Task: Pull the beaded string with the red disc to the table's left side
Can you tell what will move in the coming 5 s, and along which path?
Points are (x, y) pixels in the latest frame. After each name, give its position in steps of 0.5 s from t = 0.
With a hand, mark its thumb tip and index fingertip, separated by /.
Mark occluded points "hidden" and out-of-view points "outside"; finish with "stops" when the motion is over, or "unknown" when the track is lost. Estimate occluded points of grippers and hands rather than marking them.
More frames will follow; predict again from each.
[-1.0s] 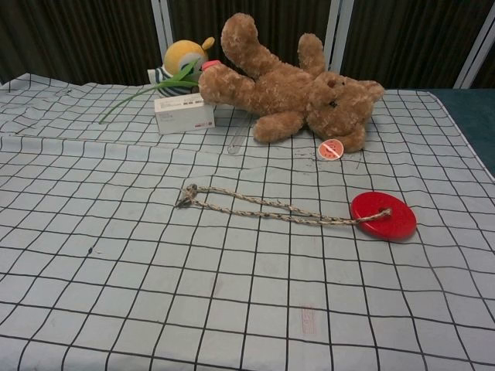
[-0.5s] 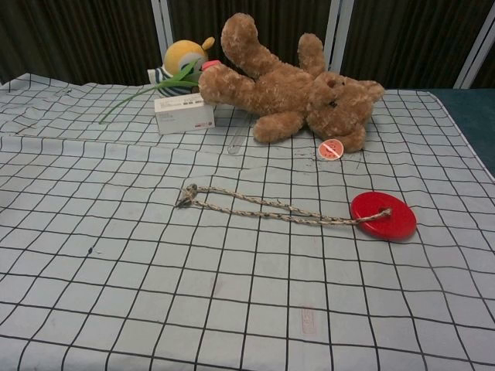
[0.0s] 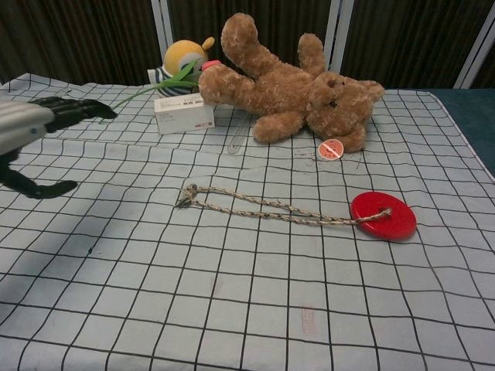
red disc with braided string: (334, 213) (334, 213) (334, 213) (334, 213) (334, 213) (334, 213) (334, 213) (332, 212) (326, 209) (241, 200) (117, 191)
five-fingered robot hand: (77, 184)/(116, 116) (157, 205)/(196, 153) (183, 214)/(222, 163) (202, 215)/(228, 183) (208, 213)/(222, 198) (209, 214)/(212, 209) (206, 214)/(208, 211) (197, 205)/(200, 202) (179, 189)/(183, 186) (82, 154)/(86, 150) outside

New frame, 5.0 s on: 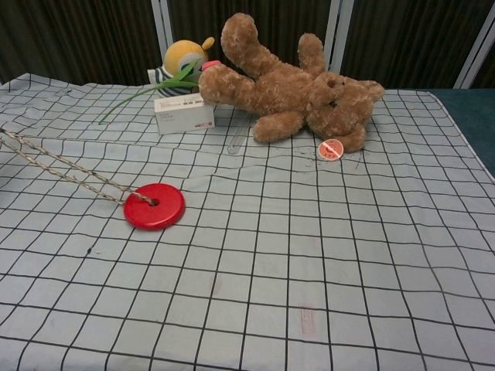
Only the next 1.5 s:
red disc with braided string: (117, 191) (31, 197) (17, 195) (19, 185)

